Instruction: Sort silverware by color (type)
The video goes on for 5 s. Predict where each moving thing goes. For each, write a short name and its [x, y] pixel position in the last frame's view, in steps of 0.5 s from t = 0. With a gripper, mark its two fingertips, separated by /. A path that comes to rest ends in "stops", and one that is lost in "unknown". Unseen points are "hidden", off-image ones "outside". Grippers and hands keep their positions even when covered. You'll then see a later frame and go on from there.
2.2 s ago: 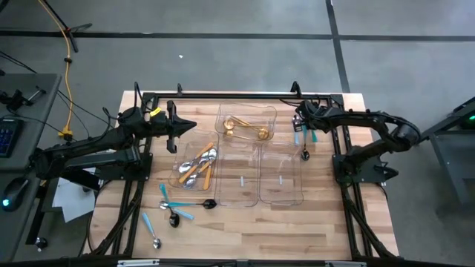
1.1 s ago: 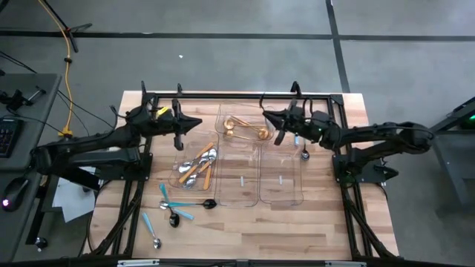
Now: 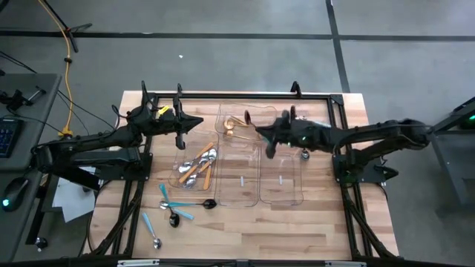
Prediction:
black spoon with teal handle: [257, 128] [274, 158] [280, 165] [283, 170] stops
robot's right gripper: [257, 129]/[257, 129] [272, 157]/[272, 157] [281, 169]/[281, 169] [282, 172]/[283, 171] [282, 172]/[282, 171] [278, 173]/[282, 169] [290, 147]/[295, 143] [285, 146]/[289, 142] [268, 128]/[270, 123] [267, 121]/[269, 116] [267, 120]/[269, 114]

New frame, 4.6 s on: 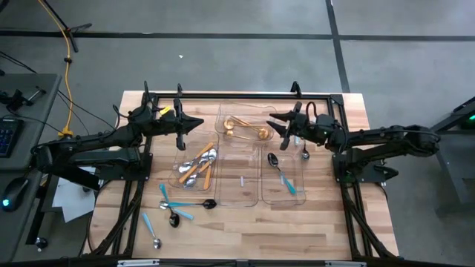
robot's left gripper: [204, 121]/[204, 121] [204, 121]/[204, 121] [204, 121]/[204, 121] [195, 152]/[195, 152] [191, 186]/[191, 186] [180, 211]/[180, 211] [174, 222]/[174, 222] [168, 224]/[168, 224] [170, 220]/[170, 220] [172, 219]/[172, 219] [173, 213]/[169, 217]

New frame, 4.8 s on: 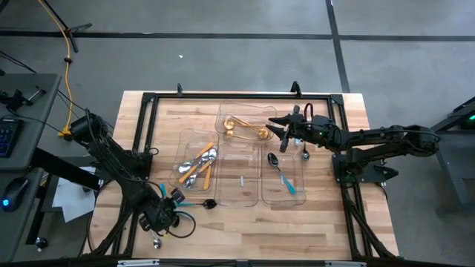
black spoon with teal handle: [169, 206] [169, 206] [169, 206] [170, 207] [176, 202] [186, 191] [196, 159] [198, 143] [200, 126] [205, 125] [210, 126]
robot's left gripper: [173, 214]/[170, 216] [174, 212]/[169, 216] [174, 212]/[169, 216] [172, 214]/[171, 214] [173, 214]/[173, 214] [192, 200]/[192, 200] [206, 158]/[206, 158] [209, 130]/[209, 130] [207, 123]/[207, 124] [208, 125]/[208, 125] [218, 126]/[218, 126]
robot's right gripper: [266, 124]/[268, 119] [266, 124]/[268, 119] [266, 125]/[268, 119] [266, 125]/[268, 119] [266, 125]/[268, 119] [266, 125]/[268, 119] [266, 124]/[268, 119] [266, 123]/[268, 117] [262, 118]/[264, 113] [259, 122]/[261, 116] [258, 125]/[259, 119]

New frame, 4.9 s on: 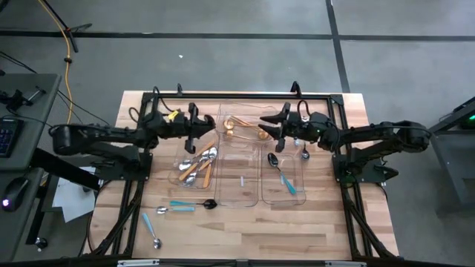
black spoon with teal handle: [209, 125] [217, 130] [223, 134] [224, 134] [227, 134] [248, 130] [270, 127] [272, 136] [276, 157] [278, 168] [278, 170]
robot's left gripper: [216, 125]/[216, 125] [228, 128]/[228, 128] [228, 134]/[228, 134] [228, 134]/[228, 134] [229, 133]/[228, 136] [221, 128]/[220, 134] [206, 120]/[206, 126] stops
robot's right gripper: [259, 125]/[260, 119] [238, 135]/[239, 129] [225, 140]/[226, 134] [225, 138]/[225, 138] [226, 138]/[226, 138] [245, 125]/[245, 125] [263, 125]/[263, 125] [260, 132]/[260, 132] [272, 154]/[272, 154] [276, 168]/[276, 168] [275, 168]/[275, 168]

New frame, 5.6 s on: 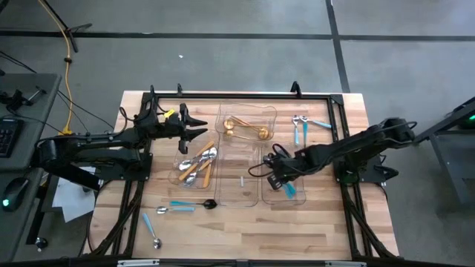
robot's left gripper: [208, 124]/[208, 129] [208, 124]/[208, 129] [208, 124]/[208, 129] [207, 122]/[208, 127] [206, 123]/[206, 129] [197, 123]/[197, 129] stops
robot's right gripper: [278, 177]/[278, 177] [278, 174]/[278, 174] [278, 174]/[279, 174] [277, 175]/[281, 173] [286, 160]/[290, 156] [296, 150]/[301, 146] [274, 119]/[277, 114] [254, 118]/[256, 113] [262, 122]/[263, 117] stops

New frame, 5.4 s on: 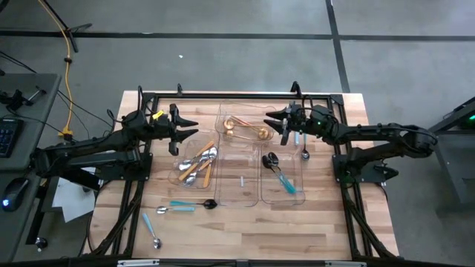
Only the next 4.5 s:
silver spoon with light blue handle: [296, 130] [296, 130] [296, 130] [296, 130] [296, 130] [296, 130] [296, 130] [294, 130] [287, 127] [282, 123]
robot's right gripper: [264, 120]/[266, 114] [264, 121]/[265, 116] [274, 120]/[278, 116] [307, 132]/[313, 130] [303, 136]/[308, 135] [304, 134]/[310, 134] [302, 141]/[308, 140] [303, 143]/[308, 142] [305, 140]/[306, 140] [309, 130]/[309, 130]

